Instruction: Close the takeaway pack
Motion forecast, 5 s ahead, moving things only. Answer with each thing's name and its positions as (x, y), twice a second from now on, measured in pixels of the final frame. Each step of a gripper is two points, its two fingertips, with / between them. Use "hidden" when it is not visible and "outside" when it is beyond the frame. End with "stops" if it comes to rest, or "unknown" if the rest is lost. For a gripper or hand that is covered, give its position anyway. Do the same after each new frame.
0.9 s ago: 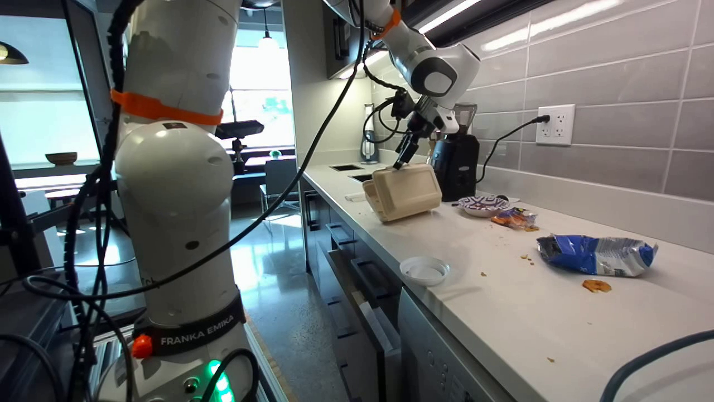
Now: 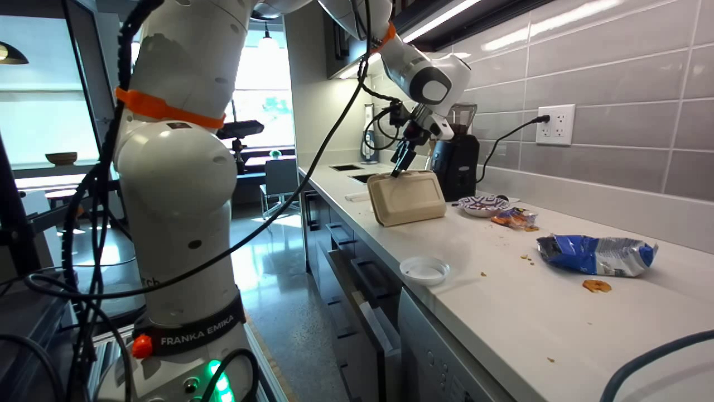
gripper: (394, 176)/(393, 163) (393, 179)/(391, 167) (396, 184)/(392, 175) (402, 182)/(397, 175) (404, 183)/(398, 177) (402, 177)/(395, 171) (398, 179)/(391, 173) (398, 181)/(390, 176) (404, 179)/(396, 173) (423, 166)/(410, 163) (429, 156)/(414, 153)

